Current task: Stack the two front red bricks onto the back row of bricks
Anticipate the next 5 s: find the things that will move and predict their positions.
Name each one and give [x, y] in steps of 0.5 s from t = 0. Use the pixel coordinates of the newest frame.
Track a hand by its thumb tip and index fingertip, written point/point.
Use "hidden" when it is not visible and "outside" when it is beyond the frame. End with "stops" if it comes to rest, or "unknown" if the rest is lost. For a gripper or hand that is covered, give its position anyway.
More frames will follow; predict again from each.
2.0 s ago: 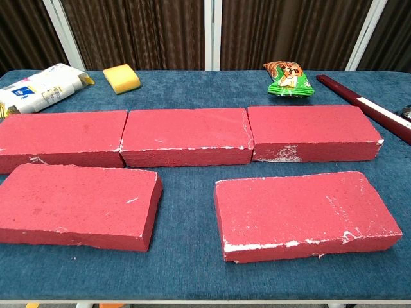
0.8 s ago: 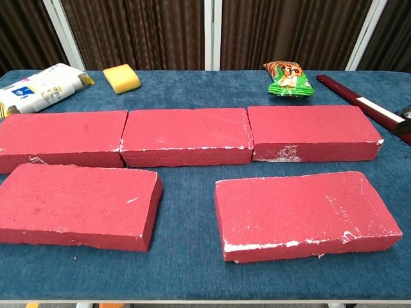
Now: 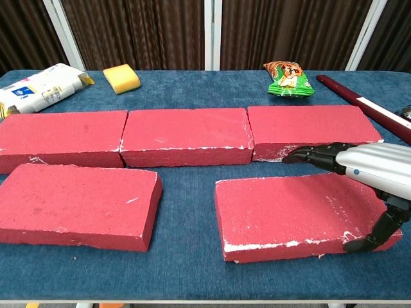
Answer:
red brick with chipped white edge: [303, 217] [303, 217] [301, 213] [300, 210] [303, 170] [282, 124] [248, 114] [233, 115] [229, 118] stops
right robot hand: [344, 248]/[283, 160] [325, 253]/[268, 169] [315, 251]/[262, 170] [310, 249]/[261, 168] [312, 210]/[263, 124] [290, 161]/[246, 81] [253, 142]/[217, 80] [238, 139]/[206, 85] [234, 142]/[203, 88] stops

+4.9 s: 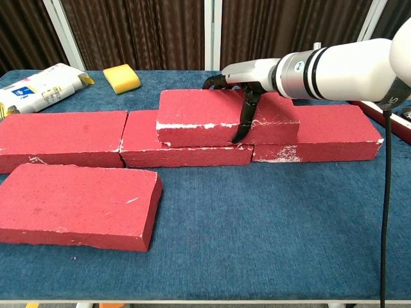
red brick with small white scratch: [73, 207] [73, 207] [73, 207] [73, 207] [73, 207] [73, 207] [73, 207] [73, 207] [73, 207] [74, 206] [70, 194]
left robot hand: outside outside outside outside outside [19, 235]/[81, 142] [47, 238]/[104, 151] [70, 241]/[121, 162] [70, 244]/[120, 167] [69, 242]/[119, 165] [65, 231]/[113, 153]
right robot hand: [232, 142]/[202, 89] [230, 141]/[199, 87] [228, 140]/[197, 84] [233, 126]/[200, 64] [300, 78]/[275, 21] [364, 53]/[349, 0] [380, 57]/[368, 0] [382, 61]/[369, 0] [380, 63]/[368, 0] [380, 62]/[369, 0] [384, 60]/[372, 0]

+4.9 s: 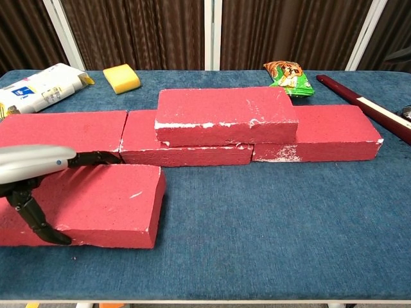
red brick with small white scratch: [76, 205] [49, 153] [35, 115] [52, 114] [63, 113] [77, 116] [81, 117] [82, 118] stops
left robot hand: [71, 242]/[121, 162] [40, 186]/[82, 113] [25, 144]/[61, 77] [51, 138]/[85, 79] [64, 136]/[100, 78] [79, 138]/[114, 84] [85, 138]/[119, 85] [87, 140]/[120, 87] [87, 139]/[121, 86] [86, 141]/[120, 88] [89, 143]/[121, 89]

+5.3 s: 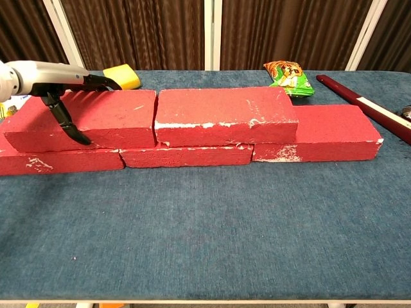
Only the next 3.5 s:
left robot hand: [90, 143]/[121, 90] [90, 144]/[122, 90] [92, 144]/[124, 90] [92, 144]/[124, 89] [95, 141]/[127, 86] [96, 141]/[129, 87] [98, 135]/[131, 78] [98, 126]/[134, 66]

